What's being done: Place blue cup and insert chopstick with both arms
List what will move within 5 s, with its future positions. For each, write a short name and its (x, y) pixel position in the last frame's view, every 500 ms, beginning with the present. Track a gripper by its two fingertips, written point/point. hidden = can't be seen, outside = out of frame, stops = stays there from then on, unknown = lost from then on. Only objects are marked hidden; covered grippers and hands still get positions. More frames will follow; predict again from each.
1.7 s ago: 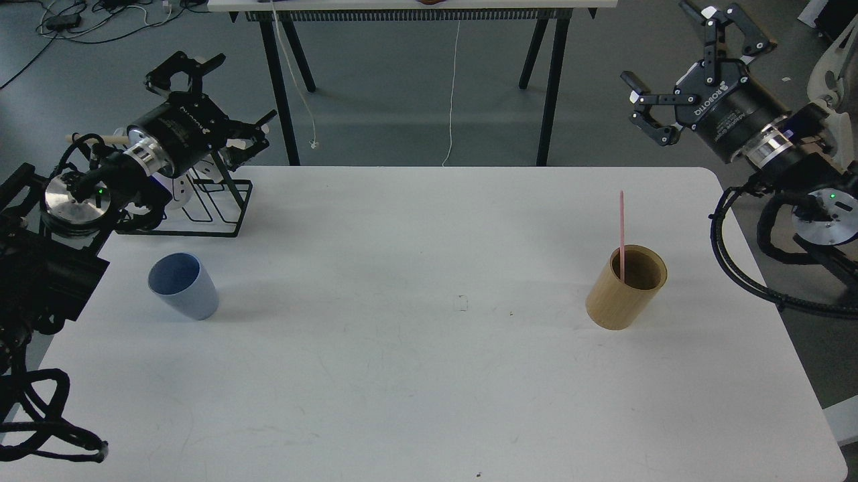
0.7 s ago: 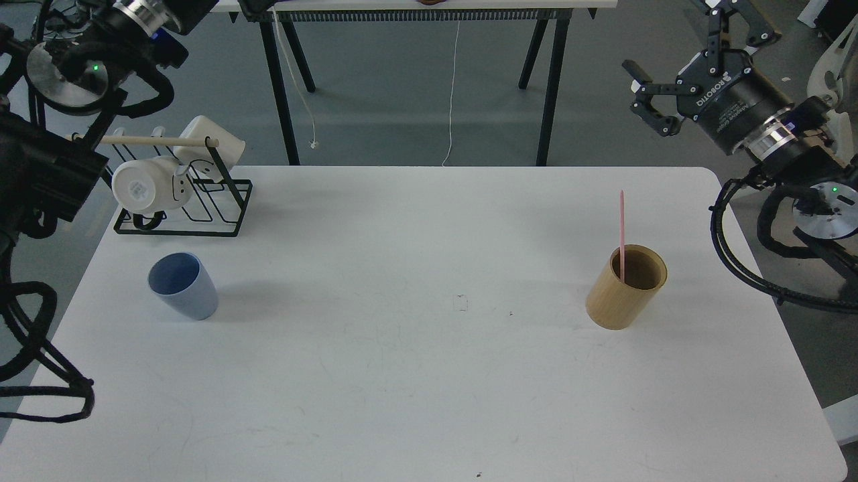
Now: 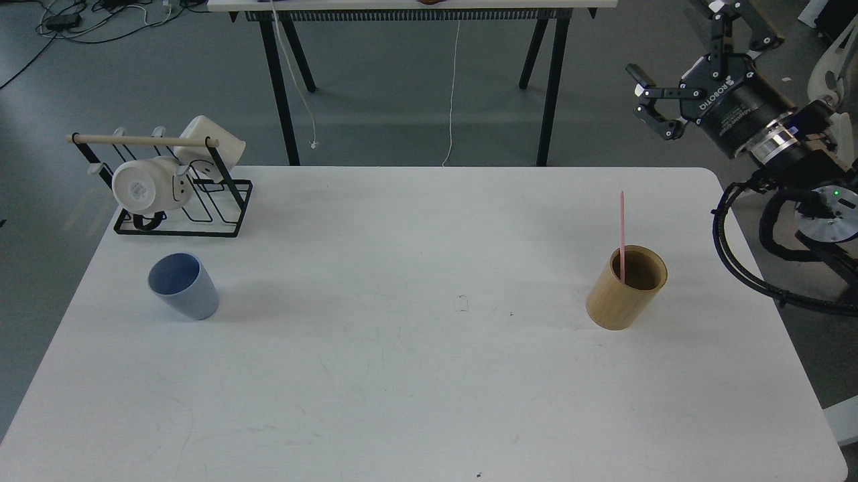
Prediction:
blue cup: (184, 287) (184, 287) (184, 287) (184, 287) (184, 287) (184, 287) (184, 287) (182, 286) (203, 263) (290, 216) (394, 218)
robot's left gripper: outside (179, 116)/(142, 126) (152, 239)/(103, 231) (165, 258)/(116, 246) (169, 274)/(120, 263) (170, 274)/(133, 266) (159, 274)/(136, 268) (159, 271)/(145, 268) (155, 271)/(153, 271) (255, 180)/(254, 180) (406, 214)/(405, 212)
robot's right gripper: outside/(631, 62) outside/(639, 64) (693, 5)/(638, 69) (698, 5)/(642, 69) (697, 11)/(642, 74) (695, 17)/(641, 79) (695, 18)/(641, 80) (694, 25)/(641, 86) (693, 31)/(641, 91) (744, 19)/(687, 79) outside/(783, 44)

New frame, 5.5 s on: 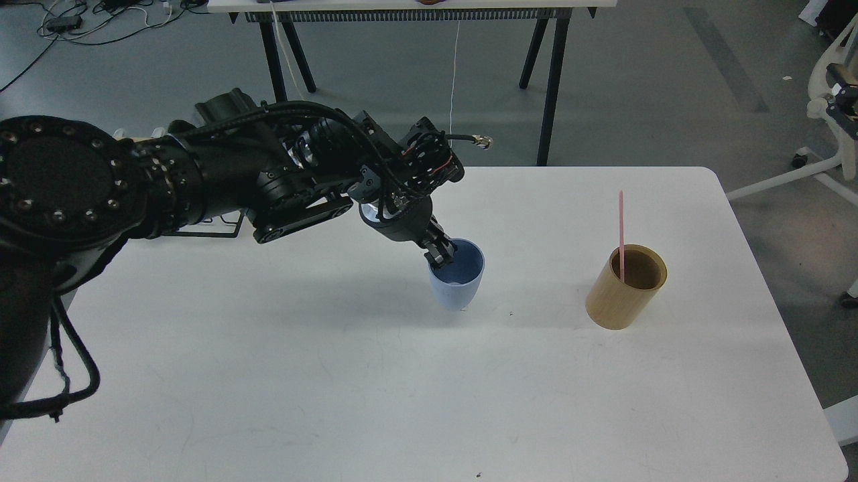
blue cup: (456, 274) (426, 295) (431, 295) (436, 295) stops
pink chopstick: (622, 253) (622, 253) (622, 253) (622, 253) (622, 253) (622, 253) (622, 253) (622, 253) (622, 251) (650, 186) (544, 174)
robot's left gripper: (446, 248)/(445, 247) (417, 271)/(415, 268) (437, 272)/(426, 258) (475, 218)/(437, 204) (429, 42)/(416, 89) (414, 31)/(412, 85) (413, 56)/(411, 107) (405, 65)/(404, 115) (403, 71)/(402, 121) (403, 74)/(401, 122) (349, 108)/(349, 153)
robot's right gripper: outside/(836, 64) outside/(827, 83) outside/(822, 87) (814, 46)/(765, 106) (667, 44)/(679, 89) (596, 194)/(635, 172) (589, 205)/(620, 190) (596, 211)/(607, 205) (609, 206)/(610, 206) (650, 136)/(651, 136) (527, 74)/(527, 74)

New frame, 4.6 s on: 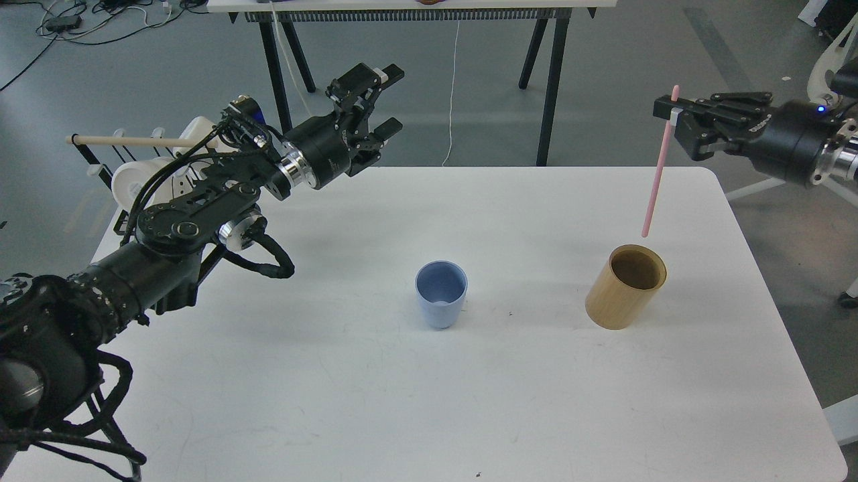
pink chopstick: (661, 161) (497, 180) (443, 209) (447, 245) (434, 257) stops
robot's left gripper: (395, 84)/(393, 132) (336, 115)/(337, 160) (333, 126)/(333, 170) (331, 128)/(331, 172) (332, 129)/(332, 173) (321, 105)/(327, 152) (317, 88)/(327, 136) (287, 55)/(306, 106) (266, 42)/(292, 95) (274, 82)/(291, 132) (254, 65)/(274, 117)
robot's right gripper: (653, 91)/(653, 91) (474, 109)/(474, 109) (427, 154)/(427, 154) (434, 207)/(436, 204) (428, 218)/(441, 206) (453, 123)/(490, 105) (602, 7)/(624, 35) outside/(704, 13) (668, 7)/(615, 71) (693, 30)/(636, 90) (692, 30)/(635, 91)

